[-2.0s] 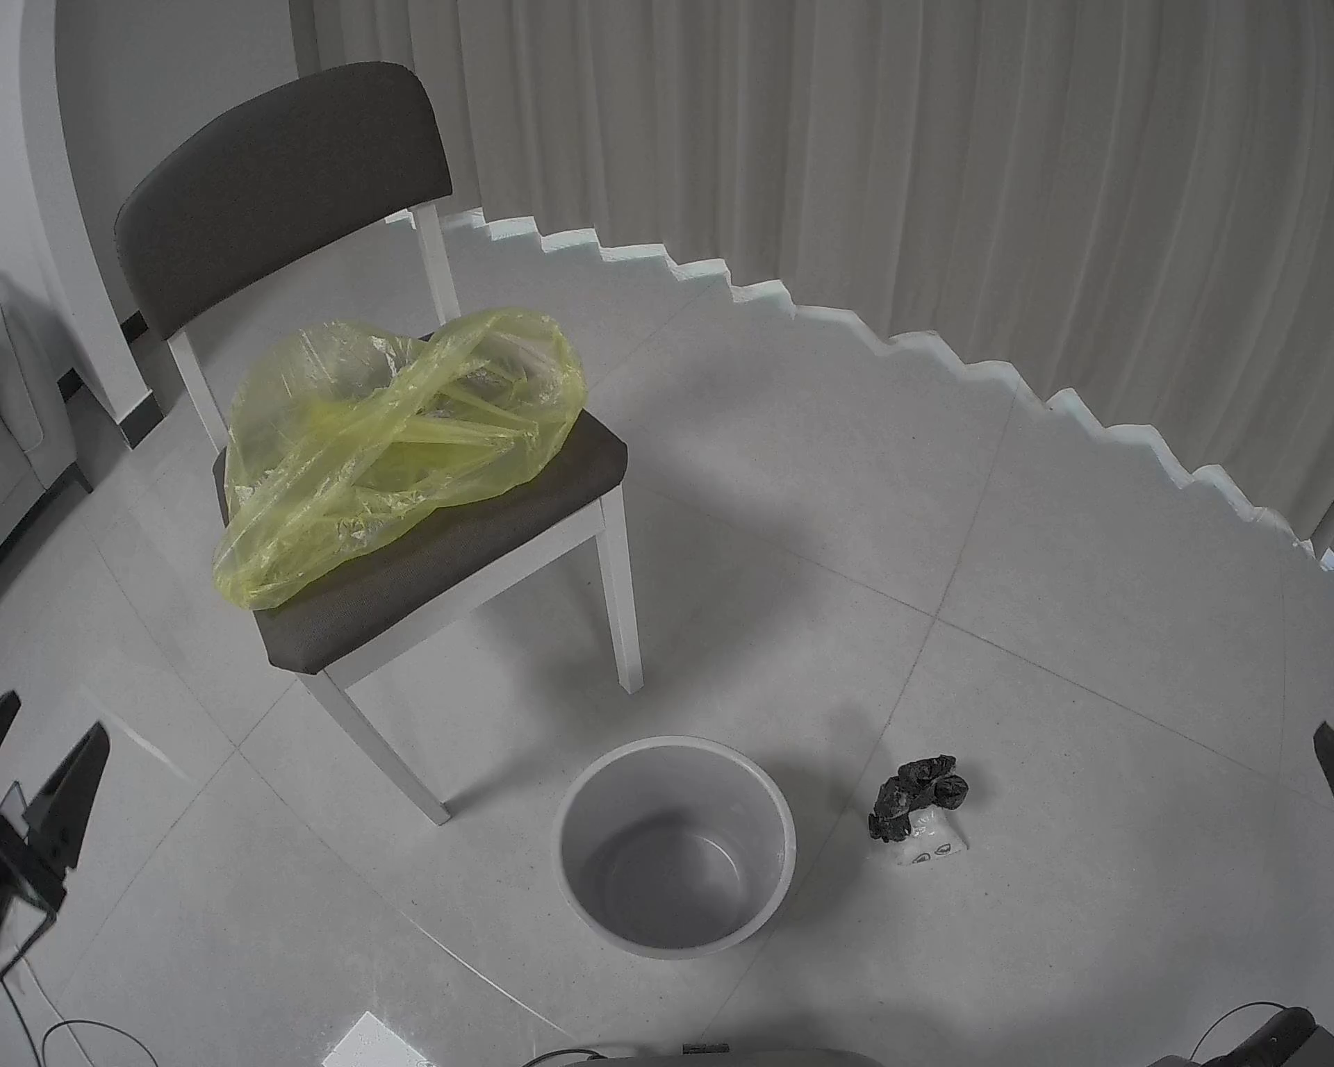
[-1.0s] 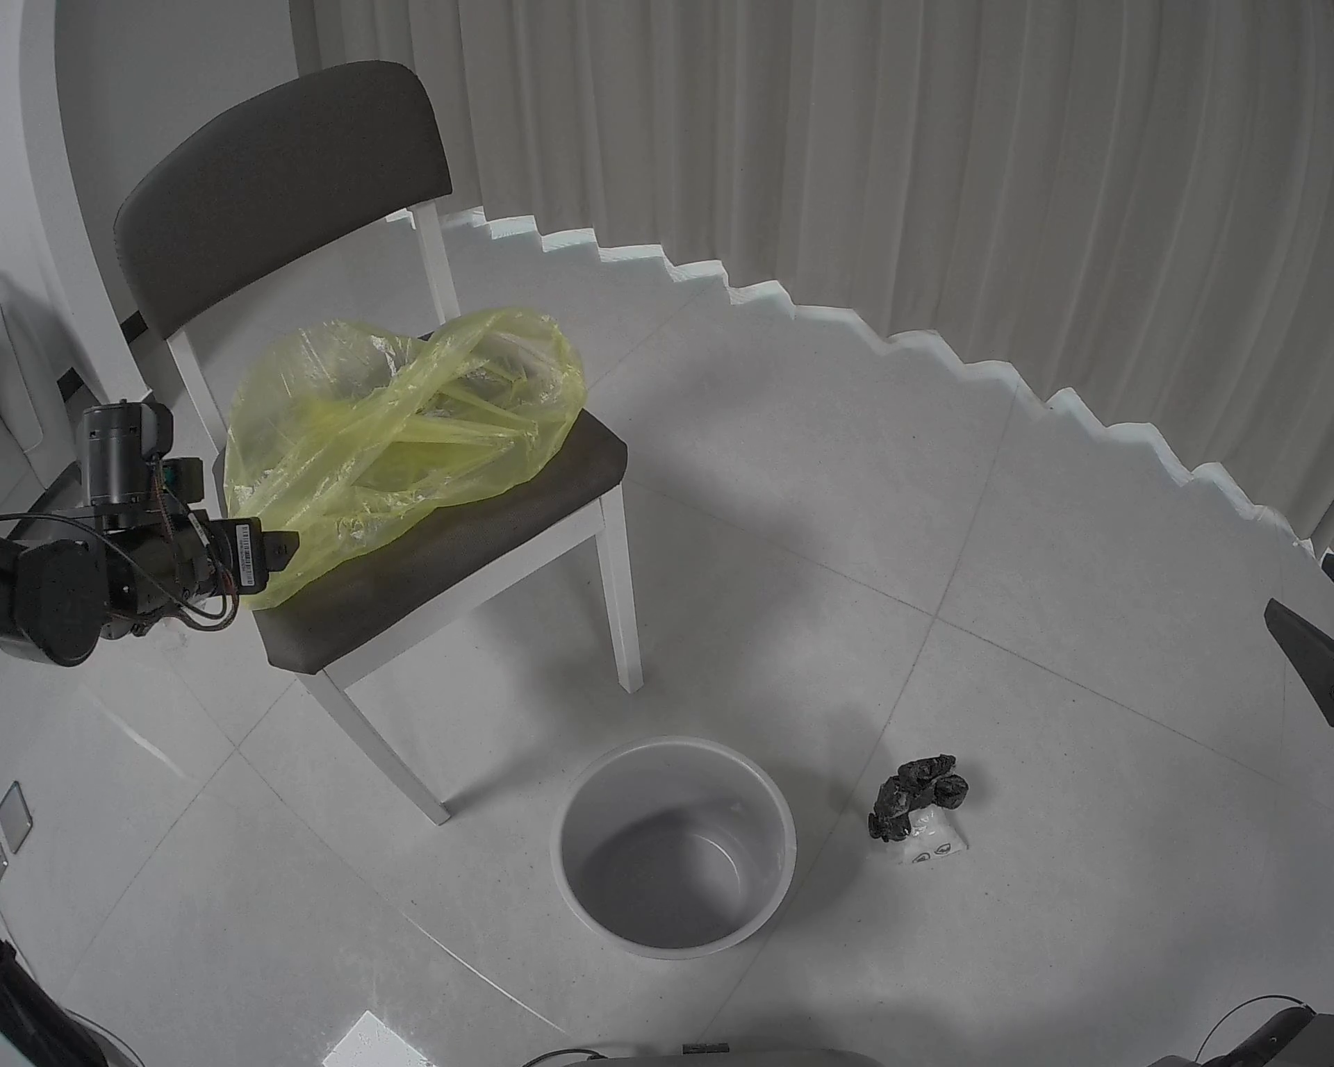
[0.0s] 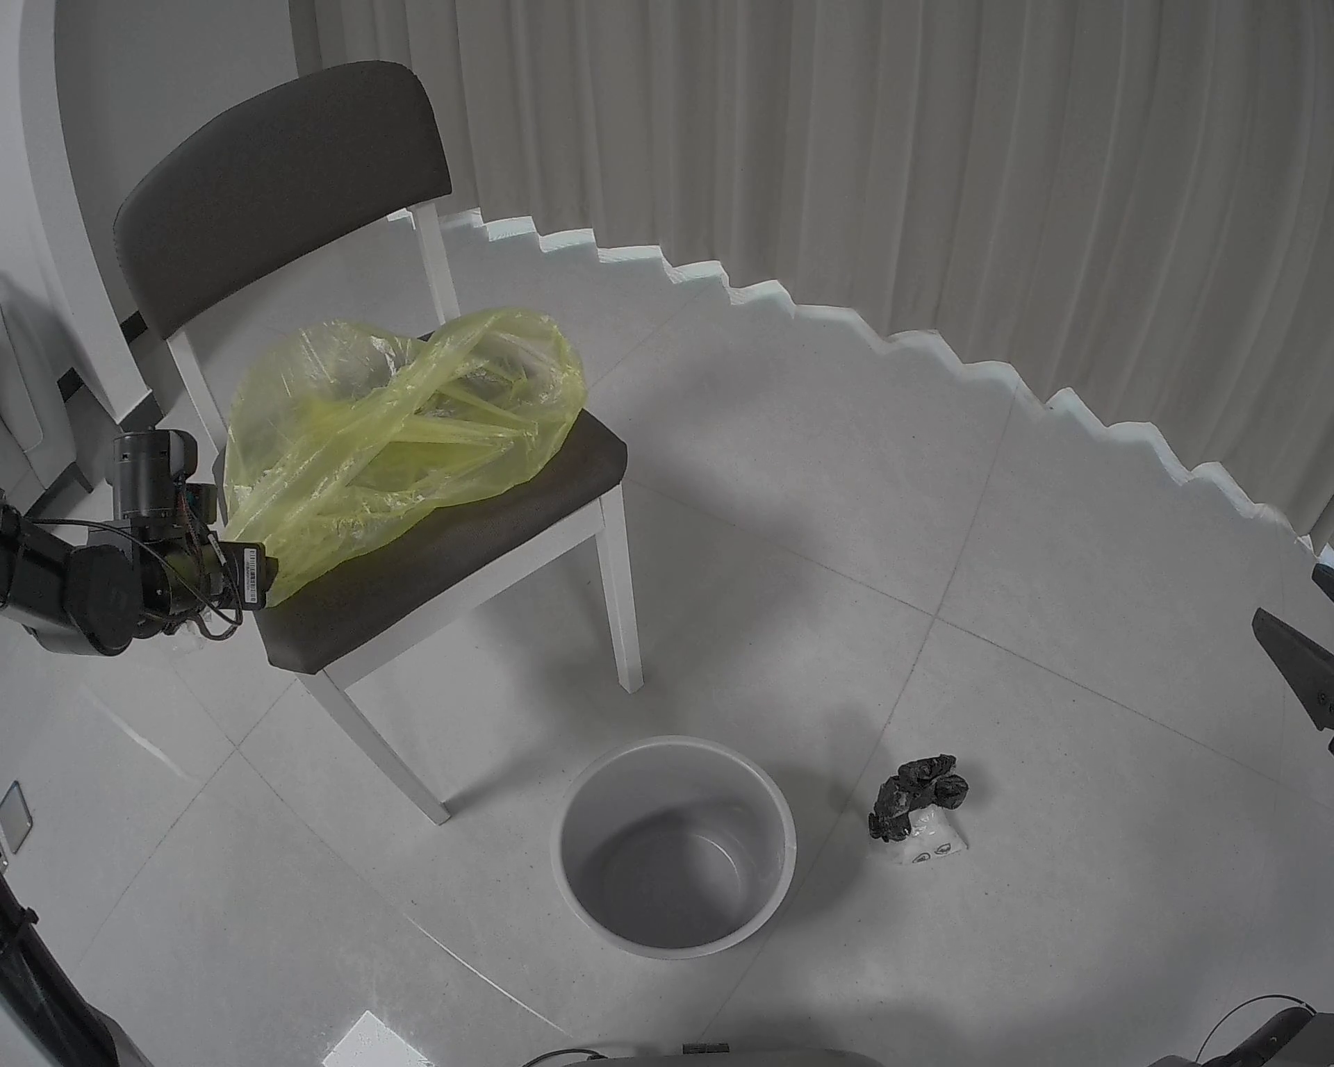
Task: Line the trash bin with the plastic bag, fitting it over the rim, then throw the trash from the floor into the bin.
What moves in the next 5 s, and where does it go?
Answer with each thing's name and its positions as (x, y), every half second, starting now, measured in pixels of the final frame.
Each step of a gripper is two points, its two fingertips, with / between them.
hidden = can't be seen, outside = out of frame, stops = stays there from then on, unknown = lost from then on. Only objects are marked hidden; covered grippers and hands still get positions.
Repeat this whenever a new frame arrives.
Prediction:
yellow plastic bag: (392, 444) (386, 445) (360, 458) (390, 550) (532, 597) (584, 556) (554, 546) (527, 553) (536, 568) (589, 627) (644, 701)
robot's left gripper: (208, 568)/(275, 573) (233, 553)/(237, 553) (303, 449)/(307, 451) (361, 383)/(364, 388) (391, 429)/(393, 438) (382, 360)/(384, 368) (374, 322)/(376, 330) (371, 302)/(372, 309) (371, 309)/(372, 316) (359, 479)/(363, 485) (377, 649)/(383, 652)
robot's right gripper: (1259, 618)/(1314, 578) (1255, 621)/(1311, 581) (1277, 535)/(1300, 496) (1139, 469)/(1177, 452) (1009, 495)/(1068, 481) (922, 633)/(988, 596) (829, 665)/(903, 628) (777, 683)/(853, 647) (761, 696)/(820, 668) (819, 695)/(823, 694) (911, 738)/(915, 736)

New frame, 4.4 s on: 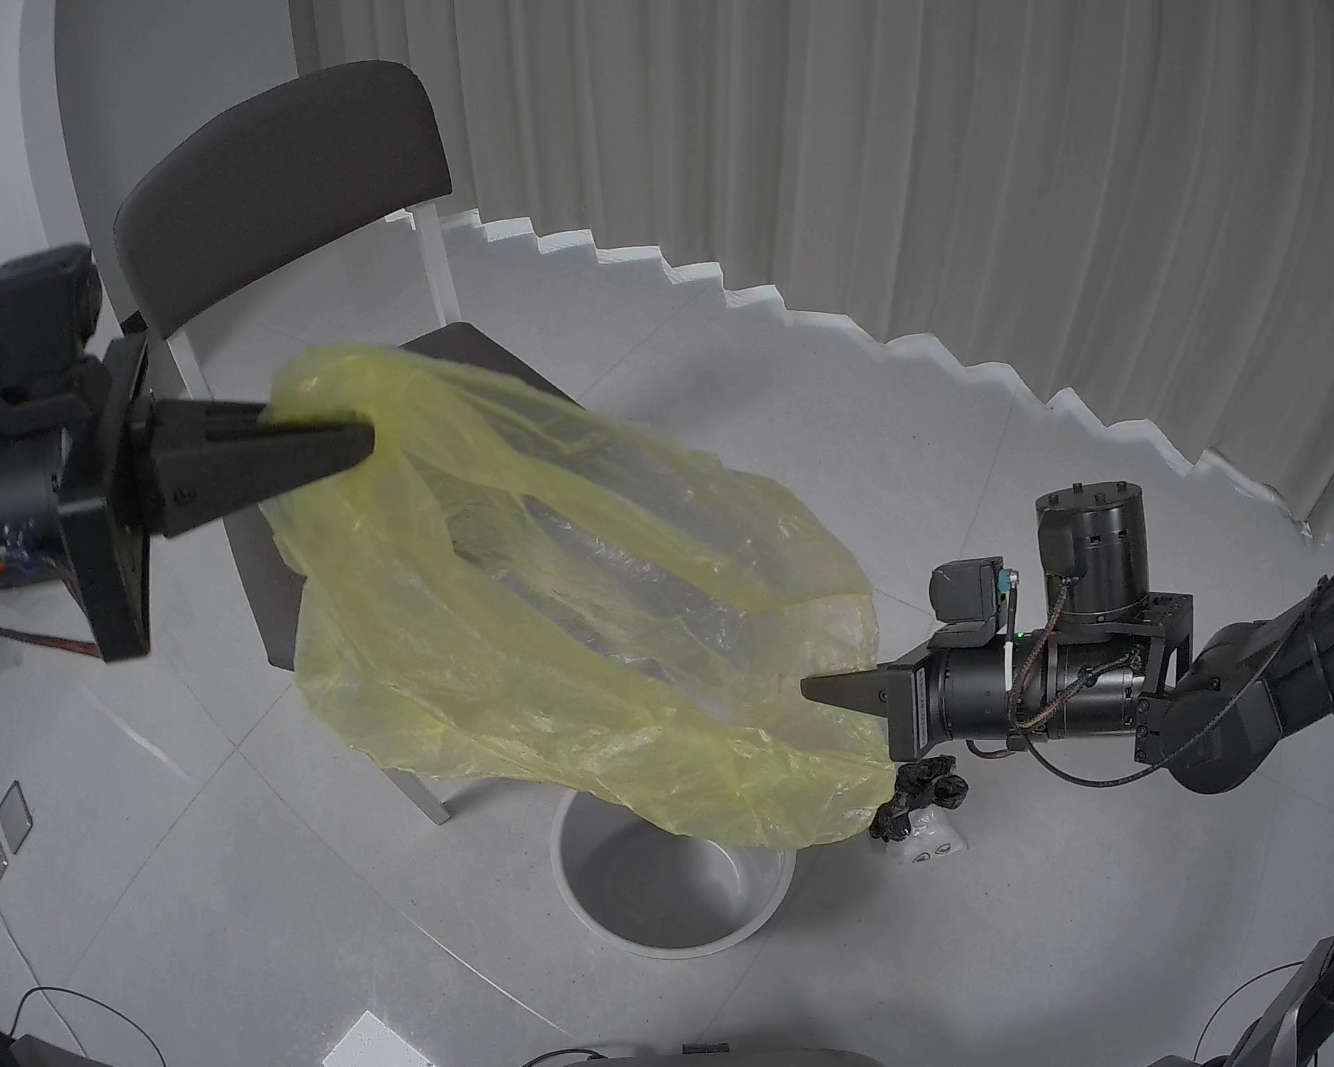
yellow plastic bag: (577, 613) (633, 686) (689, 760) (732, 823) (713, 840) (715, 898) (709, 879) (704, 860) (702, 844) (698, 852) (694, 854)
robot's left gripper: (366, 446)/(369, 453) (365, 632)/(370, 636) (487, 745)/(493, 748) (547, 792)/(552, 794) (534, 842)/(538, 844) (515, 933)/(520, 935) (520, 933)/(525, 935) (526, 868)/(530, 869) (523, 856)/(527, 857) (530, 840)/(534, 841) (503, 826)/(557, 836)
robot's right gripper: (807, 693)/(811, 691) (901, 728)/(905, 726) (907, 788)/(910, 786) (865, 806)/(868, 804) (829, 822)/(832, 819) (880, 890)/(883, 888) (860, 873)/(863, 871) (829, 794)/(832, 792) (844, 794)/(849, 791) (841, 826)/(910, 782) (797, 756)/(867, 709)

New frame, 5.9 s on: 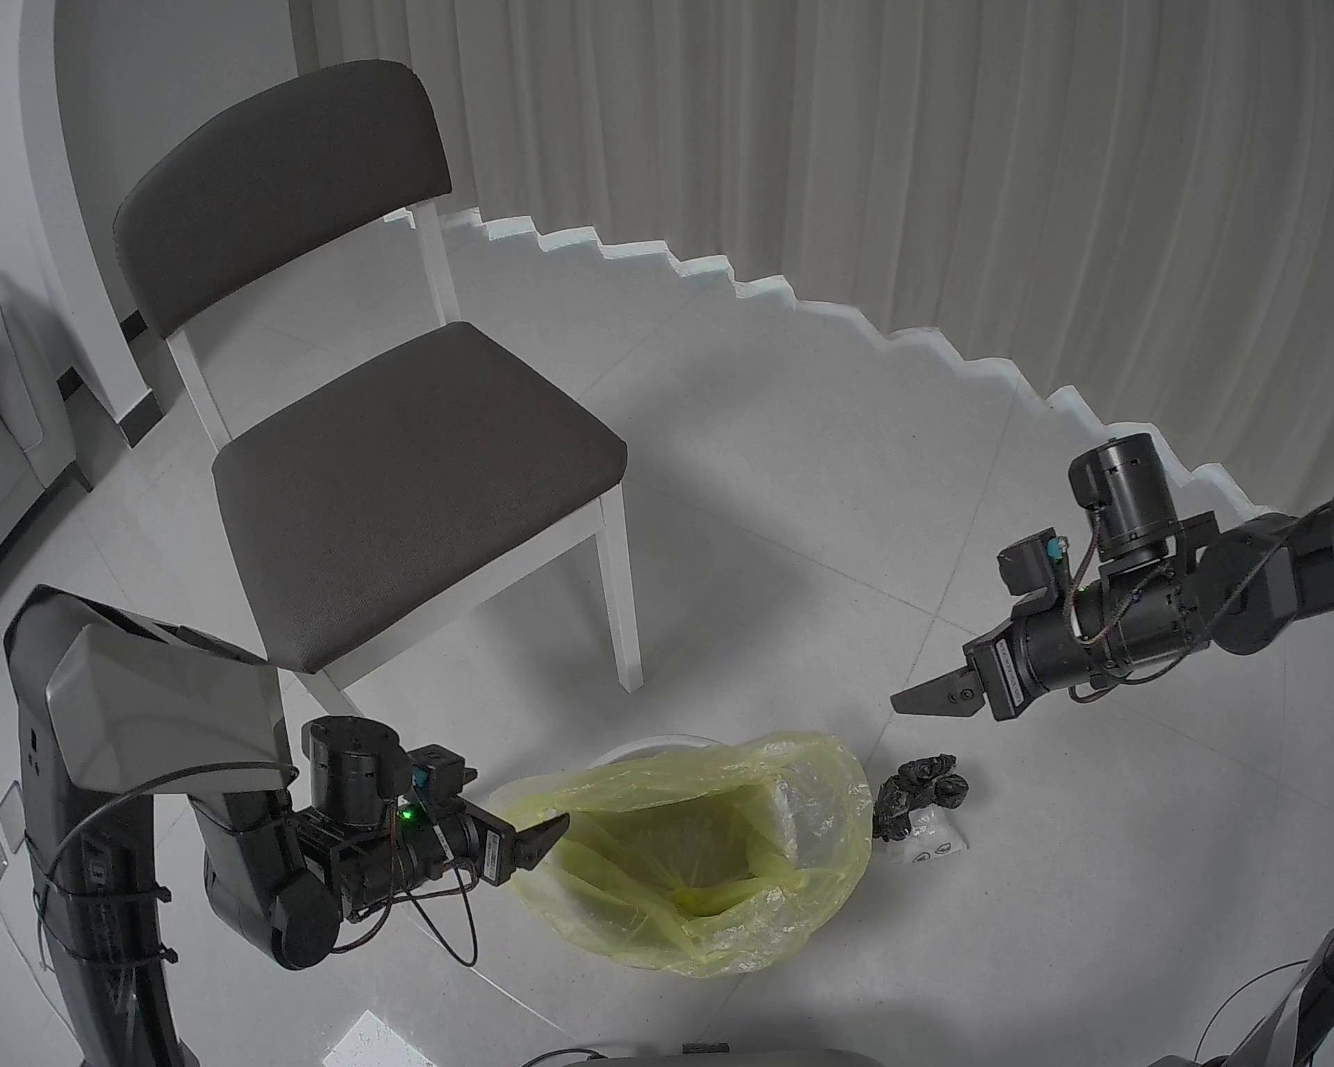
yellow plastic bag: (694, 854) (694, 854) (694, 854) (692, 847) (687, 826) (685, 819) (684, 826) stops
robot's left gripper: (478, 778)/(565, 823) (554, 706)/(632, 767) (591, 744)/(664, 804) (627, 765)/(631, 768) (609, 690)/(613, 692) (608, 681)/(612, 684) (612, 707)/(616, 709) (615, 715)/(619, 717) (574, 697)/(651, 728) (546, 681)/(629, 713) (532, 684)/(617, 718)
robot's right gripper: (897, 707)/(967, 659) (956, 729)/(1023, 670) (979, 746)/(1045, 684) (985, 739)/(1051, 675) (991, 726)/(1057, 664) (991, 731)/(1057, 670) (982, 741)/(1048, 680) (967, 748)/(1033, 688) (914, 747)/(982, 693) (828, 804)/(897, 754) (801, 827)/(862, 783)

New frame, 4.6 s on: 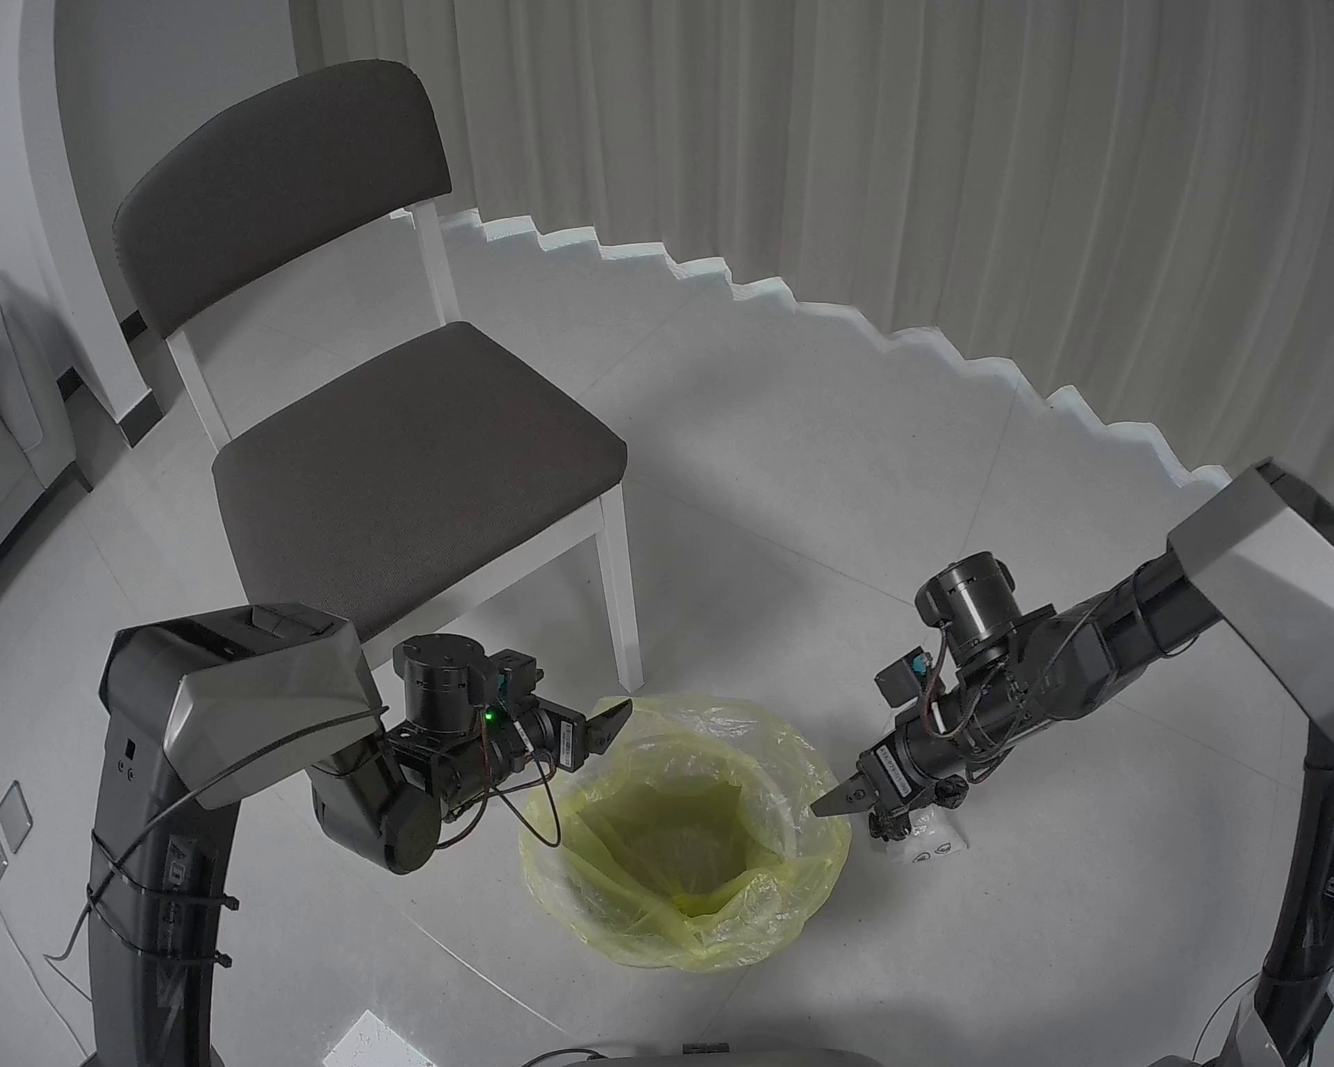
robot's left gripper: (544, 679)/(628, 711) (531, 686)/(616, 720) (524, 707)/(608, 741) (523, 731)/(607, 766) (512, 732)/(595, 765) (516, 719)/(598, 751) (538, 714)/(618, 745) (599, 715)/(603, 717) (600, 693)/(604, 694) (596, 716)/(599, 718) (596, 740)/(600, 741)
robot's right gripper: (819, 811)/(887, 762) (810, 824)/(853, 792) (840, 795)/(843, 793) (819, 816)/(822, 814) (801, 836)/(804, 834) (796, 853)/(854, 798) (834, 816)/(897, 758) (873, 780)/(938, 725) (883, 769)/(948, 716) (885, 767)/(949, 714) (882, 780)/(945, 725)

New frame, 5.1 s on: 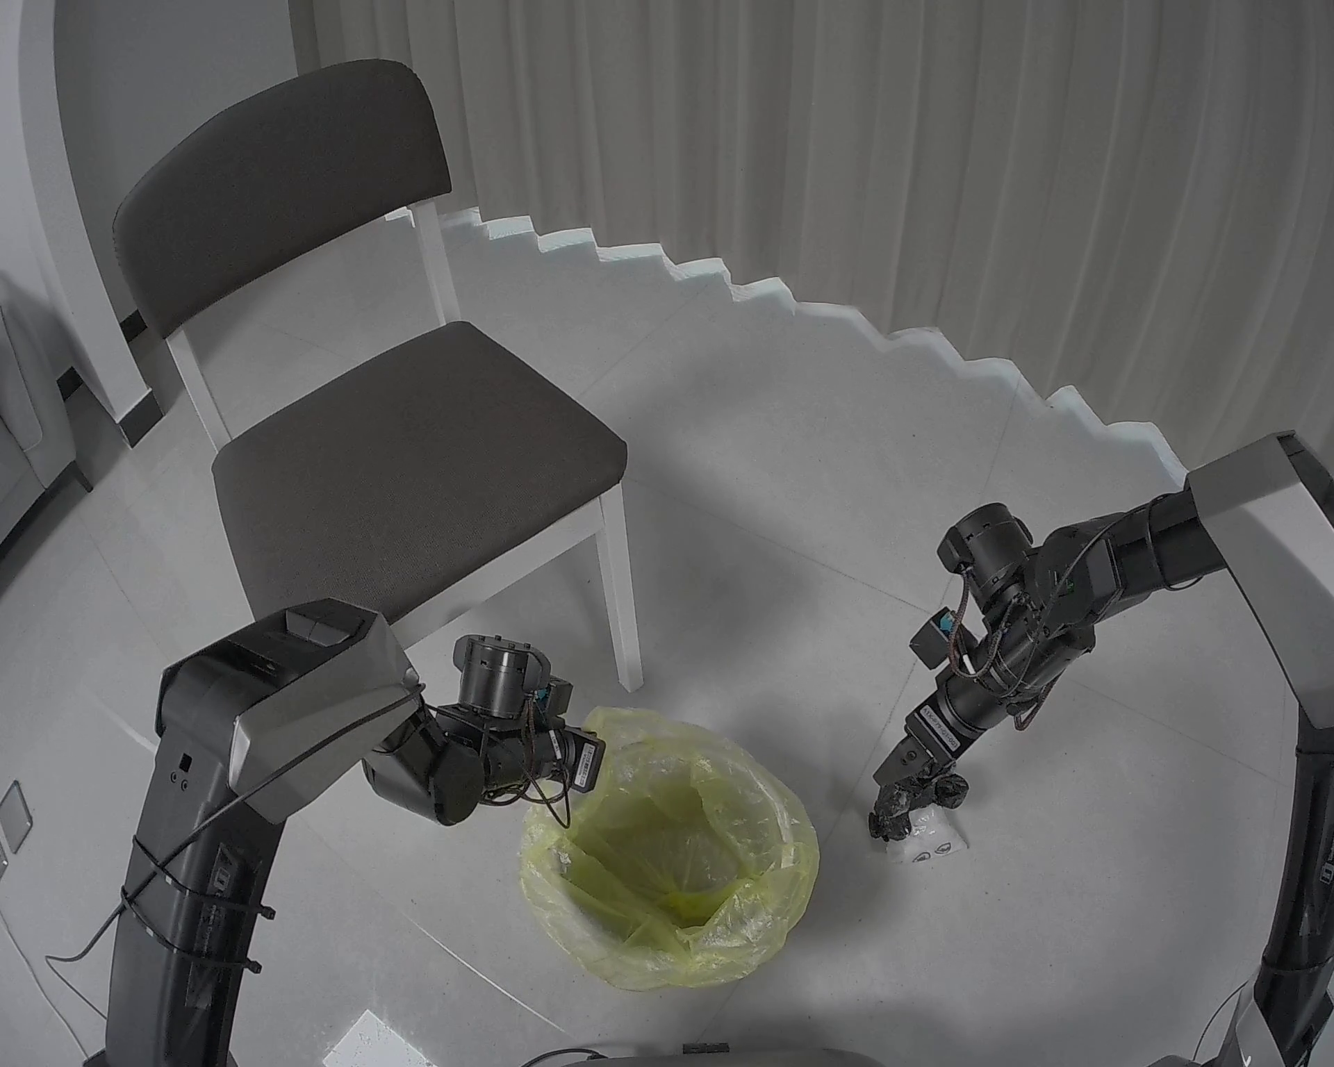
yellow plastic bag: (669, 848) (669, 850) (672, 852) (675, 855) (677, 845) (676, 816) (675, 798) (675, 794) (675, 794) (675, 798) (676, 808)
robot's left gripper: (591, 739)/(595, 741) (583, 742)/(587, 743) (596, 735)/(601, 737) (551, 716)/(624, 748) (525, 668)/(606, 700) (511, 668)/(597, 698) (502, 663)/(593, 691) (514, 638)/(610, 668) (520, 627)/(619, 657) (522, 631)/(619, 661) (527, 645)/(624, 676)
robot's right gripper: (882, 781)/(946, 726) (880, 779)/(943, 724) (884, 776)/(946, 722) (891, 776)/(954, 722) (897, 771)/(960, 716) (907, 766)/(971, 708) (844, 783)/(910, 718) (760, 831)/(821, 757) (719, 886)/(774, 811) (734, 884)/(748, 863) (744, 910)/(746, 906)

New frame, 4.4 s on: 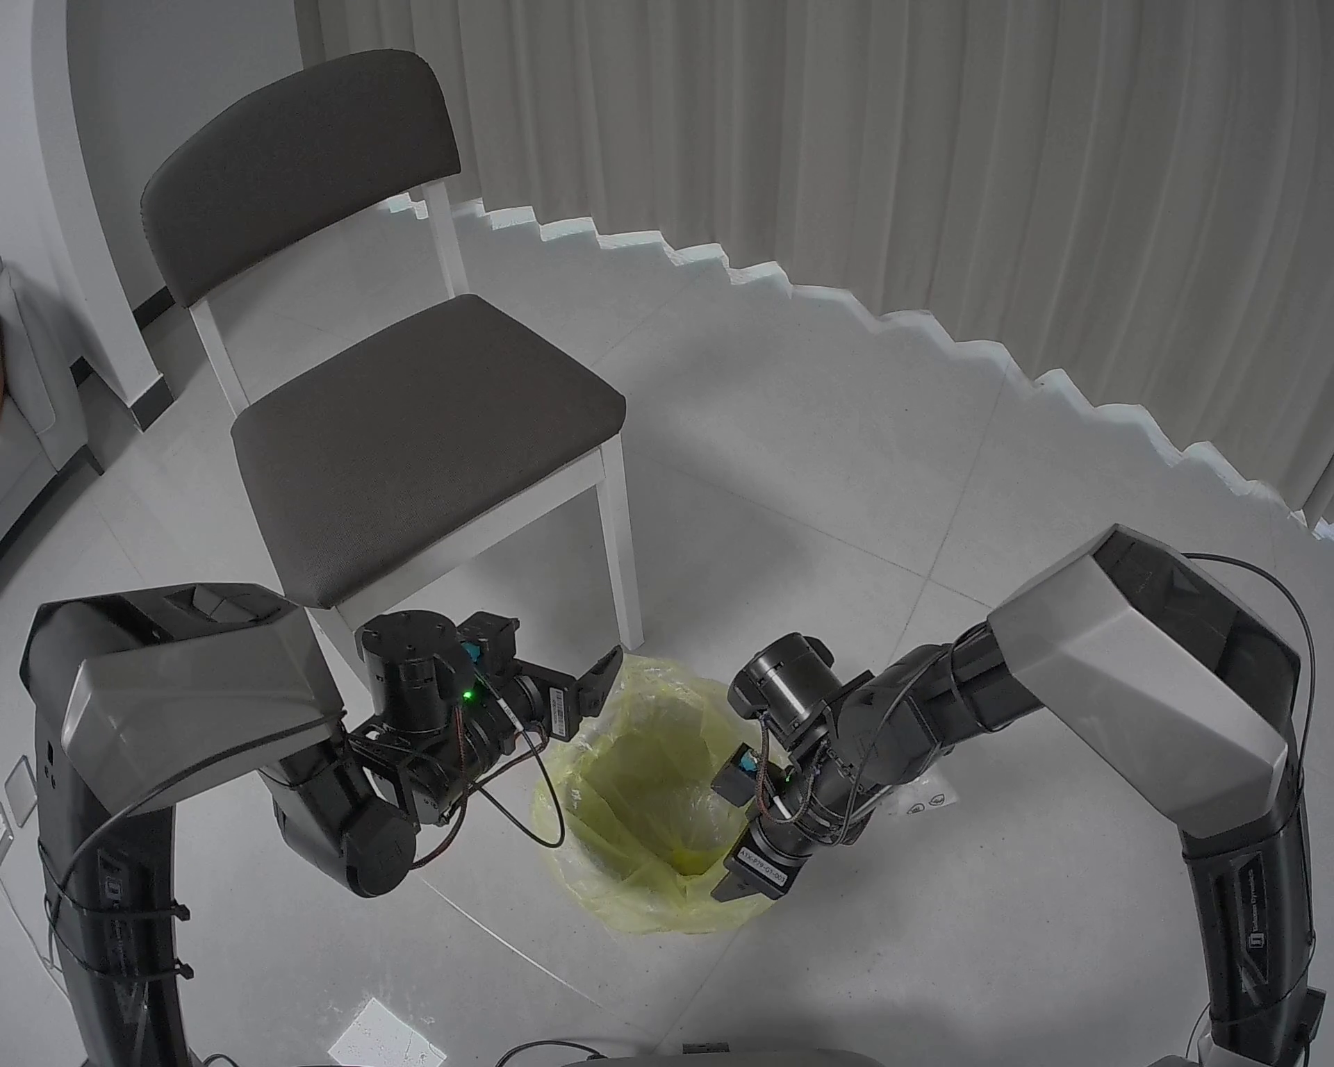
robot's left gripper: (521, 630)/(619, 660) (525, 641)/(622, 672) (523, 646)/(621, 677) (522, 655)/(619, 686) (528, 650)/(623, 680) (534, 654)/(628, 683) (533, 658)/(627, 685) (526, 659)/(622, 683) (523, 663)/(619, 686) (529, 674)/(625, 699) (531, 682)/(626, 708)
robot's right gripper: (721, 896)/(756, 845) (743, 903)/(746, 900) (744, 927)/(746, 923) (732, 943)/(734, 939) (727, 871)/(729, 867) (766, 874)/(768, 871) (760, 900)/(799, 842) (831, 830)/(890, 769) (882, 735)/(942, 695) (914, 781)/(970, 750) (909, 761)/(965, 731)

